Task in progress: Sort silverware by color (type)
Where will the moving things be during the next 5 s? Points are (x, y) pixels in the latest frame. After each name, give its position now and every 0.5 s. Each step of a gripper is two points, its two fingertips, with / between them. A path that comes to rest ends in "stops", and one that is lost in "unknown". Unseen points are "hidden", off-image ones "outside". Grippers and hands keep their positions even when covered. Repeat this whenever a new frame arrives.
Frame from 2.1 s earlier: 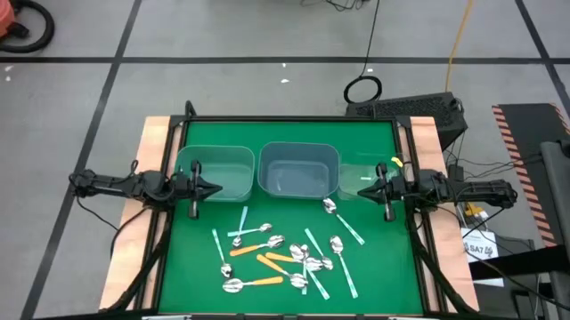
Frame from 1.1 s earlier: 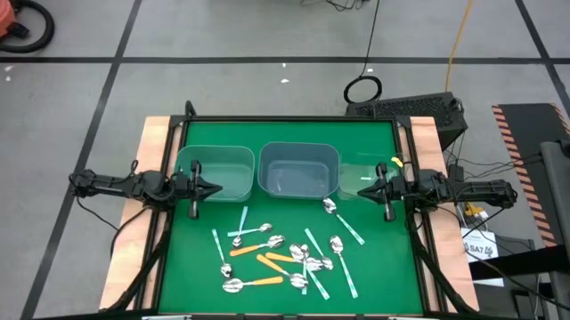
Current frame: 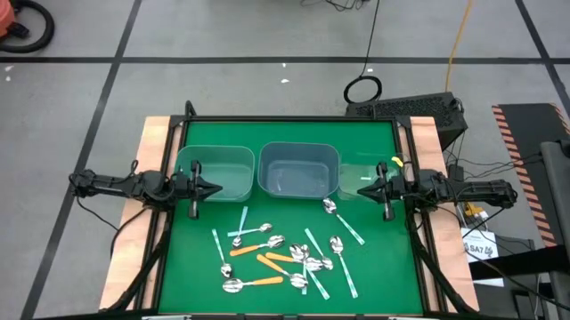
robot's left gripper: (223, 189)/(223, 190) (223, 189)/(223, 190) (223, 189)/(223, 190) (223, 189)/(223, 190) (223, 189)/(223, 190) (222, 188)/(222, 189) (220, 186)/(220, 187) (209, 173)/(209, 174) (214, 164)/(214, 165) (226, 179)/(226, 180) (222, 184)/(222, 185)
robot's right gripper: (356, 194)/(356, 193) (356, 193)/(356, 193) (361, 188)/(361, 188) (356, 178)/(356, 178) (341, 171)/(341, 171) (330, 193)/(330, 193) (333, 226)/(333, 226) (336, 242)/(336, 242) (339, 254)/(339, 254) (343, 263)/(345, 262) (341, 269)/(348, 265)

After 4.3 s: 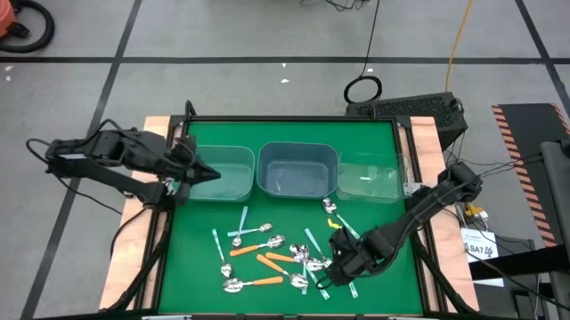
large spoon with green patterned handle: (344, 265) (344, 265) (345, 265) (345, 266) (346, 251) (343, 226) (337, 199) (334, 180) (330, 172) (333, 173) (353, 172)
robot's left gripper: (223, 175)/(223, 177) (224, 183)/(224, 184) (222, 184)/(222, 185) (222, 184)/(222, 185) (225, 178)/(225, 179) (236, 179)/(236, 181) (245, 175)/(246, 180) (249, 161)/(251, 168) (249, 161)/(251, 168) (249, 167)/(250, 174) (243, 183)/(244, 190)
robot's right gripper: (342, 262)/(342, 261) (342, 269)/(347, 266) (341, 269)/(348, 265) (343, 267)/(345, 266) (347, 253)/(348, 252) (343, 226)/(343, 225) (336, 198)/(337, 197) (332, 179)/(333, 177) (329, 174)/(330, 173) (331, 175)/(332, 173) (353, 172)/(353, 170)

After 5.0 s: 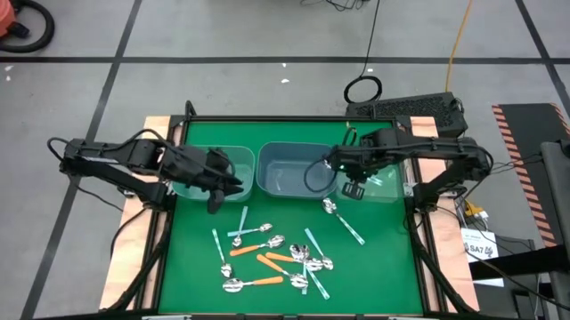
large spoon with green patterned handle: (353, 172) (356, 157) (343, 145) (351, 150) (366, 161) (368, 166) (367, 171) (366, 176) stops
robot's left gripper: (243, 183)/(244, 190) (238, 182)/(240, 189) (237, 177)/(240, 184) (238, 179)/(242, 185) (245, 182)/(247, 189) (249, 187)/(252, 194) (249, 193)/(251, 199) (254, 199)/(257, 206) stops
robot's right gripper: (353, 172)/(353, 170) (356, 159)/(357, 158) (344, 145)/(344, 144) (347, 146)/(347, 145) (362, 160)/(363, 159) (369, 172)/(369, 171) (363, 175)/(364, 173) (364, 176)/(365, 175) (365, 179)/(366, 176) (364, 173)/(367, 167) (362, 177)/(366, 173)

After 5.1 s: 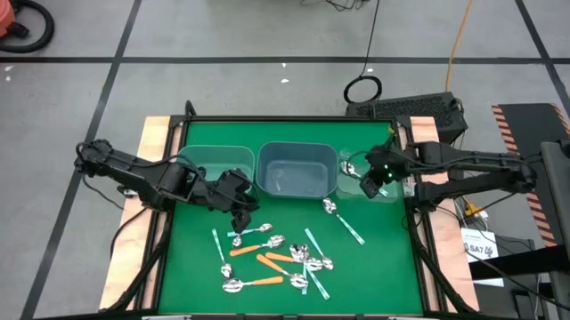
robot's left gripper: (258, 201)/(260, 208) (258, 204)/(261, 210) (266, 214)/(269, 220) (271, 217)/(275, 223) (265, 226)/(268, 232) (258, 246)/(261, 253) (257, 254)/(260, 260) (254, 240)/(260, 252) (255, 242)/(260, 251) (269, 246)/(270, 247) (271, 245)/(271, 245)
robot's right gripper: (360, 181)/(364, 176) (356, 205)/(360, 200) (356, 223)/(359, 217) (346, 228)/(349, 221) (337, 237)/(340, 230) (340, 247)/(341, 240) (346, 255)/(347, 247) (350, 247)/(351, 240) (353, 244)/(354, 237) stops

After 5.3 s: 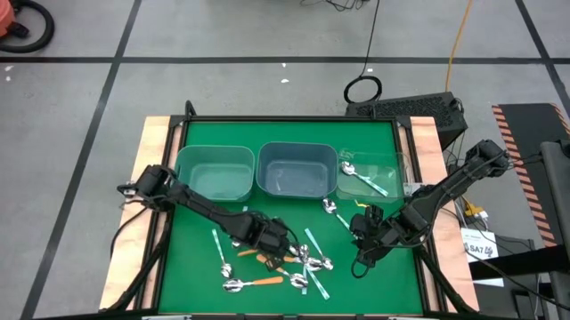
spoon with orange handle: (265, 249) (275, 235) (287, 203) (293, 168) (294, 159) (297, 164) (299, 169) stops
robot's left gripper: (275, 244)/(275, 244) (287, 235)/(287, 235) (299, 200)/(299, 200) (303, 162)/(303, 162) (302, 156)/(302, 156) (302, 166)/(302, 166) (308, 166)/(308, 166) (303, 170)/(304, 171) (310, 168)/(311, 169) (303, 217)/(304, 219) (300, 242)/(300, 244)
robot's right gripper: (351, 243)/(353, 235) (351, 248)/(352, 241) (350, 239)/(352, 232) (352, 238)/(354, 232) (354, 225)/(358, 220) (353, 221)/(357, 217) (353, 216)/(357, 212) (355, 215)/(359, 210) (358, 224)/(361, 219) (360, 232)/(362, 226) (361, 241)/(363, 235)

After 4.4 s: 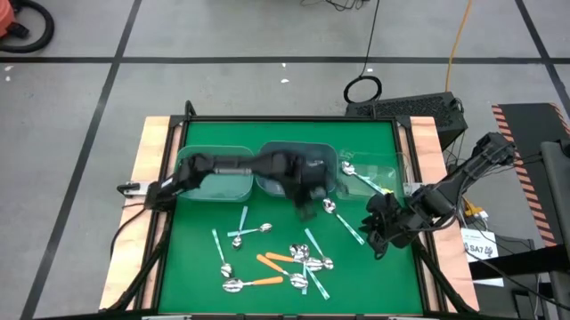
robot's left gripper: (304, 202)/(305, 204) (303, 243)/(303, 245) (289, 239)/(289, 241) (271, 223)/(272, 225) (244, 223)/(246, 225) (236, 223)/(244, 226) (237, 222)/(245, 223) (244, 228)/(252, 229) (245, 228)/(246, 228) (245, 230)/(246, 231) (250, 232)/(251, 232)
robot's right gripper: (359, 230)/(362, 224) (360, 238)/(362, 232) (367, 250)/(369, 244) (366, 245)/(368, 239) stops

